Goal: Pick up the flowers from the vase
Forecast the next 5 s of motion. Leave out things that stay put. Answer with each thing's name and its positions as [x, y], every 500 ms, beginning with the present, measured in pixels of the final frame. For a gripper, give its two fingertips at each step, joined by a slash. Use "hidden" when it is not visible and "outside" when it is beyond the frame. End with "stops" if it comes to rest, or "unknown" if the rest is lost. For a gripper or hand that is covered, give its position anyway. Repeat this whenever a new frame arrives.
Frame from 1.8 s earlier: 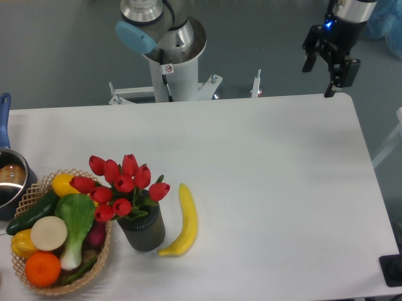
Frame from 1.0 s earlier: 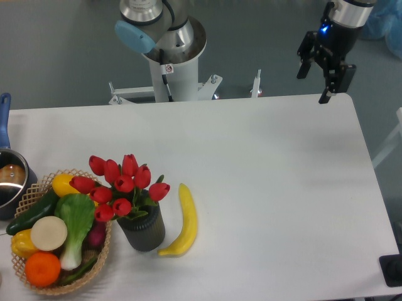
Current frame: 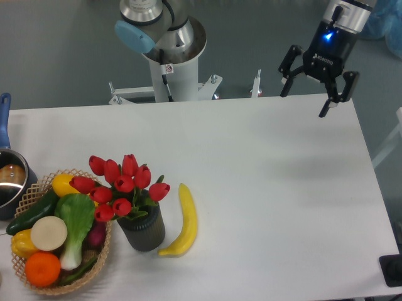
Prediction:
gripper: [320, 115]/[284, 97] [313, 125]/[273, 106] [289, 142]/[249, 119] [268, 167]/[231, 142] [239, 186]/[206, 158] [212, 196]/[185, 166] [187, 203]/[163, 173] [167, 211]/[147, 179] [158, 213]/[139, 181] [151, 216]/[132, 183] [146, 218]/[128, 184]

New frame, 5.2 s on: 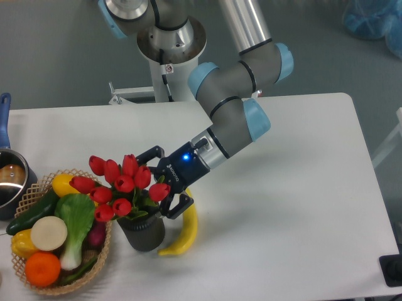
red tulip bouquet: [123, 191] [123, 191] [123, 192] [122, 192] [122, 193] [120, 195] [120, 194] [120, 192] [120, 183] [118, 176] [113, 166]
gripper: [145, 218]/[127, 184] [140, 221]/[122, 186] [135, 221]/[118, 186] [132, 218]/[118, 190] [130, 215]/[120, 194] [130, 214]/[119, 193] [130, 211]/[120, 193] [129, 210]/[120, 192] [131, 203]/[121, 185] [128, 197]/[117, 178] [123, 189]/[113, 170]

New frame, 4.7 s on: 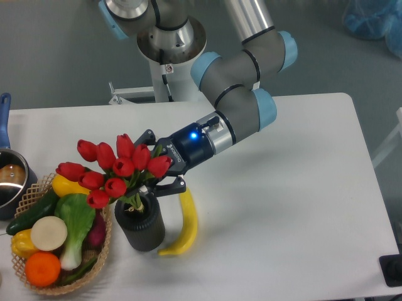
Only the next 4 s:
red tulip bouquet: [117, 173] [109, 161] [102, 147] [95, 130] [94, 123] [104, 131] [133, 133] [182, 135] [231, 137]
gripper: [126, 194]/[115, 175] [119, 184]/[109, 164] [111, 171]/[101, 152] [103, 152]/[93, 132] [101, 138]/[90, 119] [101, 132]/[94, 121] [139, 138]/[130, 126] [203, 139]/[190, 127] [237, 143]/[223, 132]

